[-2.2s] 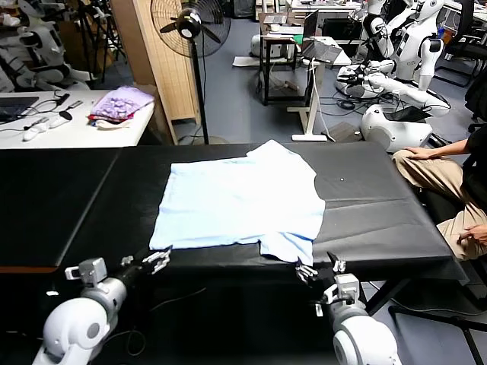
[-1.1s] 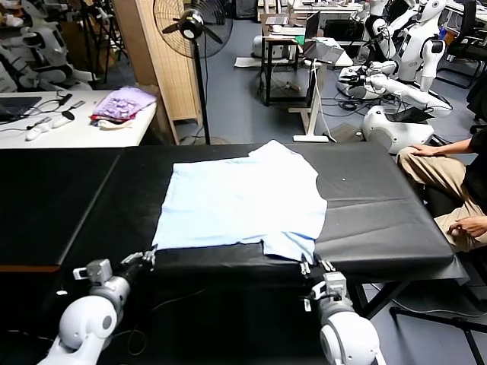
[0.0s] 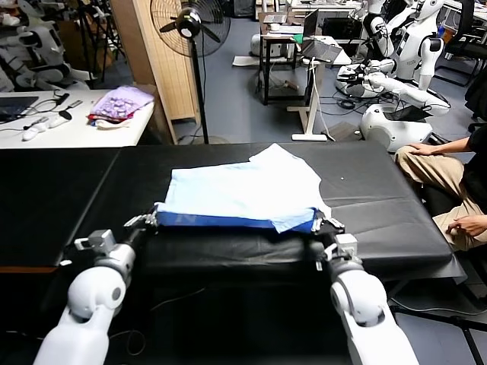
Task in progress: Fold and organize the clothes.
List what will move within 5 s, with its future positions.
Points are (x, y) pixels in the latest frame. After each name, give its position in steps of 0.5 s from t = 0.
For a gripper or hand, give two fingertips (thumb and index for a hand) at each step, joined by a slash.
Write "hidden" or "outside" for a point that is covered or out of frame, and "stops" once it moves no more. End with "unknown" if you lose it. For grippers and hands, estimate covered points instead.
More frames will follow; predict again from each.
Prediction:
light blue T-shirt: (245, 195) (246, 193) (246, 192) (245, 196) (244, 202) (243, 208) (242, 212) stops
hand on the left: (412, 153)/(406, 146) (412, 153)/(406, 146) (411, 153)/(406, 146) (411, 154)/(406, 147) (411, 154)/(406, 147) (411, 154)/(406, 147) (411, 154)/(406, 147) (414, 156)/(407, 147) (421, 159)/(411, 150) (427, 159)/(414, 154) (427, 162)/(415, 159)
hand on the right: (454, 222)/(447, 232) (454, 222)/(447, 232) (454, 222)/(447, 232) (454, 222)/(447, 232) (454, 223)/(447, 232) (454, 223)/(447, 233) (454, 223)/(447, 233) (454, 223)/(447, 233) (461, 212)/(456, 220) (479, 179)/(478, 185) (482, 182)/(481, 188)
robot's left gripper: (159, 204)/(161, 204) (166, 197)/(169, 197) (154, 206)/(178, 206) (158, 219)/(176, 217) (159, 224)/(162, 224) (151, 239)/(153, 239) (130, 239)/(159, 240) (143, 182)/(170, 181) (154, 182)/(178, 181) (155, 189)/(179, 188) (163, 191)/(175, 191)
robot's right gripper: (311, 202)/(309, 203) (308, 192)/(297, 195) (330, 207)/(304, 212) (316, 223)/(313, 223) (317, 227)/(315, 227) (322, 239)/(312, 240) (338, 224)/(308, 229) (315, 160)/(289, 164) (301, 154)/(278, 159) (299, 166)/(278, 170) (290, 170)/(286, 170)

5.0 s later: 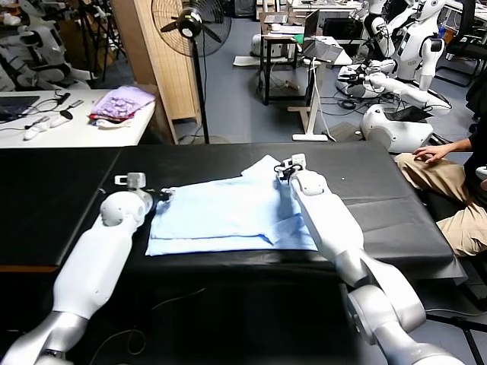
light blue T-shirt: (242, 212) (242, 212) (240, 211) (238, 214) (237, 221) (239, 224) (239, 225) (239, 225) (237, 223) stops
hand on the left: (427, 162)/(415, 159) (426, 165)/(413, 161) (425, 167)/(412, 163) (424, 168)/(411, 163) (424, 168)/(411, 164) (425, 169)/(411, 164) stops
robot's left gripper: (163, 191)/(175, 191) (169, 192)/(171, 192) (164, 180)/(166, 180) (161, 186)/(163, 186) (160, 200)/(162, 201) (160, 217)/(162, 217) (149, 210)/(171, 215) (156, 207)/(181, 206) (164, 216)/(170, 216) (162, 203)/(164, 203) (144, 202)/(169, 204)
robot's right gripper: (290, 170)/(286, 170) (290, 169)/(289, 169) (293, 160)/(291, 160) (310, 182)/(307, 182) (311, 202)/(309, 202) (310, 212)/(307, 213) (336, 188)/(309, 192) (326, 190)/(301, 192) (308, 198)/(303, 198) (308, 199)/(301, 200) (323, 195)/(297, 196)

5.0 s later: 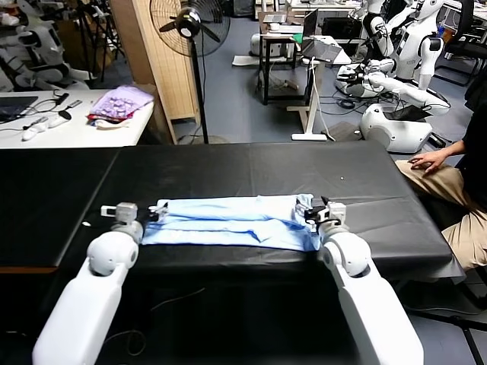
light blue T-shirt: (234, 222) (234, 222) (234, 221) (211, 219) (193, 218) (211, 217) stops
robot's left gripper: (144, 202)/(169, 204) (142, 218)/(167, 216) (151, 223)/(163, 221) (134, 209)/(137, 210) (133, 206)/(136, 206) (213, 206)/(215, 206) (229, 207)/(232, 207) (231, 202)/(246, 202) (181, 197)/(208, 198) (162, 205)/(189, 206) (160, 213)/(182, 205)
robot's right gripper: (323, 195)/(297, 196) (322, 190)/(296, 192) (321, 192)/(294, 195) (319, 195)/(292, 198) (319, 199)/(292, 201) (326, 204)/(298, 206) (321, 205)/(294, 207) (312, 203)/(285, 206) (271, 192)/(245, 199) (264, 200)/(241, 212) (267, 187)/(240, 193)

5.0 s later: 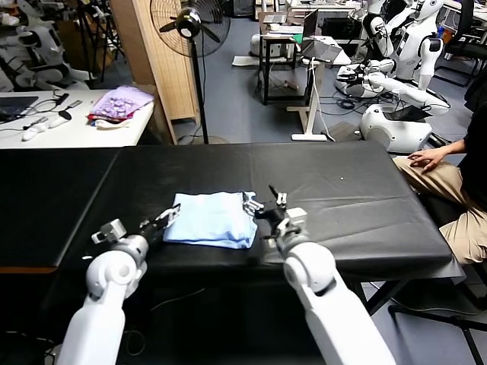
light blue T-shirt: (212, 220) (212, 220) (214, 220) (184, 213) (150, 206) (121, 200) (173, 211) (183, 217) (184, 217) (199, 214) (210, 211)
hand on the left: (424, 170)/(410, 165) (425, 167)/(411, 163) (425, 169)/(412, 165) (425, 170)/(411, 165) (425, 170)/(411, 165) (425, 169)/(410, 165) (424, 168)/(409, 164) (425, 168)/(410, 164) (424, 166)/(412, 159) (425, 161)/(414, 155) (441, 155)/(432, 149)
robot's left gripper: (160, 214)/(182, 205) (170, 221)/(186, 208) (174, 222)/(185, 212) (167, 214)/(169, 214) (114, 197)/(117, 197) (108, 179)/(111, 179) (198, 197)/(203, 198) (207, 181)/(236, 189) (187, 182)/(217, 190) (172, 189)/(202, 195) (158, 206)/(188, 209)
robot's right gripper: (267, 186)/(240, 192) (280, 177)/(253, 177) (284, 179)/(257, 178) (300, 193)/(272, 194) (308, 203)/(280, 206) (308, 206)/(279, 209) (308, 209)/(279, 213) (268, 207)/(243, 208) (235, 211)/(221, 210) (245, 203)/(243, 203) (290, 185)/(268, 200)

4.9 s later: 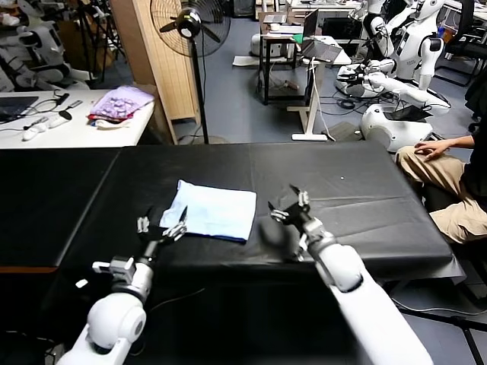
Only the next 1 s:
hand on the left: (426, 158)/(415, 151) (471, 150)/(465, 145) outside
robot's left gripper: (162, 201)/(192, 205) (155, 219)/(186, 222) (149, 246)/(179, 249)
robot's right gripper: (276, 186)/(259, 196) (313, 209)/(285, 222) (337, 252)/(304, 258)

